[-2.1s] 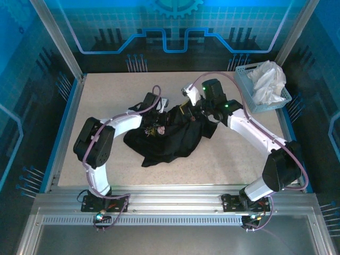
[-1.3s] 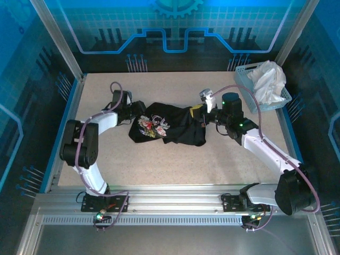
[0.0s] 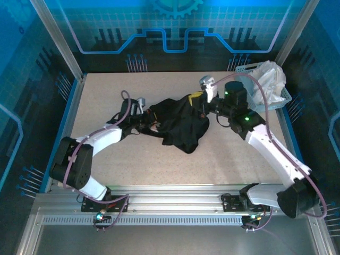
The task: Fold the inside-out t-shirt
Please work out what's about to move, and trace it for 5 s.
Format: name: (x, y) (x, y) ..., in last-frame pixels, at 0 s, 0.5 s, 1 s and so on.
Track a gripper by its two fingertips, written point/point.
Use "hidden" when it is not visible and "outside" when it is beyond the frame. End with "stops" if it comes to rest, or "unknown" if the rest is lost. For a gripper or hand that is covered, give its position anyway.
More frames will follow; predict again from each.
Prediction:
black t-shirt with floral print: (178, 122) (176, 127) (174, 132) (174, 135) (176, 136) (176, 134) (175, 132) (175, 130) (173, 131) stops
robot's left gripper: (155, 117)/(155, 117) (140, 127)/(146, 124) (142, 123)/(152, 120) (148, 120)/(148, 120) (149, 115)/(150, 115) (149, 116)/(150, 116) (148, 105)/(148, 105) (140, 93)/(140, 93) (144, 94)/(144, 94) (144, 96)/(144, 96) (156, 101)/(157, 101)
robot's right gripper: (190, 97)/(190, 97) (194, 114)/(194, 114) (192, 135)/(192, 135) (191, 151)/(195, 147) (171, 132)/(178, 122) (172, 127)/(172, 127) (190, 99)/(190, 99) (188, 130)/(188, 130) (174, 137)/(178, 128) (161, 122)/(163, 120) (191, 104)/(191, 104)

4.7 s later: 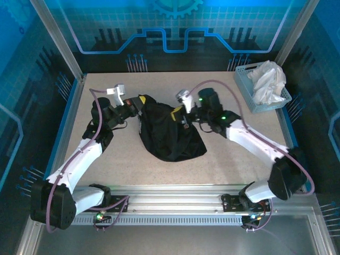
black t-shirt with floral print: (170, 132) (171, 132) (173, 131) (173, 132) (170, 135) (171, 138) (172, 138) (170, 140) (166, 143) (164, 146) (164, 146)
robot's left gripper: (144, 98)/(144, 98) (156, 103)/(156, 103) (151, 128)/(161, 128) (152, 127)/(163, 128) (148, 117)/(160, 117) (152, 127)/(165, 128) (159, 145)/(170, 148) (165, 145)/(176, 150) (122, 126)/(136, 123) (110, 127)/(120, 118) (148, 145)/(159, 145)
robot's right gripper: (172, 113)/(172, 113) (191, 107)/(191, 107) (188, 106)/(188, 106) (180, 108)/(180, 108) (177, 154)/(177, 154) (183, 132)/(190, 127) (178, 125)/(180, 125) (164, 107)/(164, 107) (158, 104)/(158, 104) (147, 147)/(150, 142) (172, 153)/(177, 149)

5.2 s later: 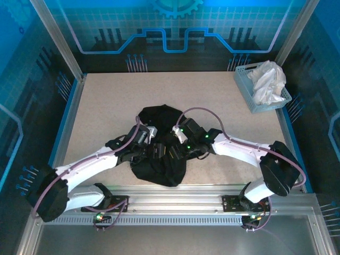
black t-shirt with floral print: (164, 146) (164, 146) (168, 139) (167, 136) (168, 135) (174, 135) (179, 136) stops
robot's left gripper: (152, 149)/(163, 150) (159, 147)/(160, 147) (164, 125)/(164, 125) (159, 114)/(159, 114) (155, 107)/(155, 107) (144, 92)/(144, 92) (130, 124)/(140, 121) (156, 134)/(163, 134) (153, 129)/(154, 129) (153, 129)/(153, 129) (144, 129)/(145, 129)
robot's right gripper: (173, 153)/(179, 149) (175, 150)/(175, 150) (181, 123)/(183, 122) (173, 152)/(179, 145) (189, 111)/(189, 111) (199, 93)/(199, 93) (159, 117)/(159, 117) (156, 113)/(156, 113) (173, 131)/(179, 126) (172, 135)/(178, 131) (178, 122)/(178, 122)

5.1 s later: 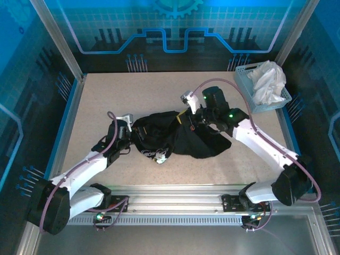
robot's left gripper: (141, 131)/(144, 130) (146, 135)/(157, 136) (162, 135)/(164, 136) (162, 120)/(162, 120) (163, 122)/(163, 122) (144, 116)/(148, 115) (154, 131)/(163, 135) (166, 127)/(166, 127) (172, 125)/(172, 125) (172, 125)/(172, 125) (157, 119)/(157, 119)
robot's right gripper: (178, 117)/(178, 117) (173, 122)/(173, 122) (176, 120)/(176, 120) (189, 119)/(192, 117) (176, 132)/(184, 119) (169, 122)/(169, 122) (169, 121)/(169, 120) (177, 120)/(178, 119) (184, 130)/(192, 124) (178, 138)/(185, 133) (176, 130)/(176, 130)

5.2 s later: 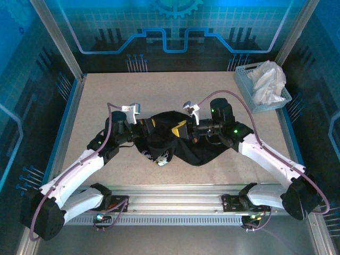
robot's left gripper: (153, 121)/(154, 121) (148, 129)/(156, 131) (166, 136)/(168, 138) (164, 130)/(167, 131) (170, 127)/(175, 129) (171, 124)/(171, 124) (168, 122)/(168, 122) (168, 120)/(169, 120) (168, 120)/(169, 120) (163, 117)/(163, 117) (158, 118)/(158, 118)
robot's right gripper: (173, 130)/(173, 130) (174, 126)/(174, 126) (175, 125)/(175, 125) (176, 125)/(176, 125) (176, 125)/(176, 125) (183, 118)/(183, 118) (178, 110)/(183, 106) (183, 129)/(191, 121) (177, 131)/(182, 123) (178, 127)/(178, 127) (181, 118)/(181, 118)

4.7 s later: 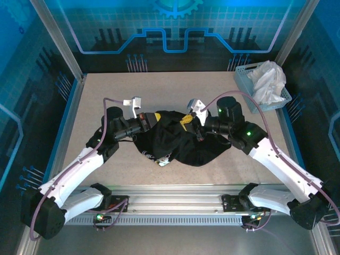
robot's left gripper: (159, 115)/(159, 115) (155, 119)/(157, 119) (162, 128)/(168, 131) (161, 121)/(170, 124) (168, 120)/(168, 120) (166, 117)/(166, 116) (161, 115)/(161, 115) (153, 113)/(153, 113) (150, 120)/(155, 118) (149, 116)/(160, 119) (158, 114)/(167, 127)
robot's right gripper: (182, 122)/(182, 122) (178, 119)/(178, 119) (175, 116)/(175, 116) (176, 118)/(176, 118) (184, 107)/(185, 107) (180, 129)/(189, 122) (176, 127)/(176, 127) (181, 121)/(181, 121) (177, 124)/(177, 124) (180, 128)/(180, 128) (181, 129)/(181, 129)

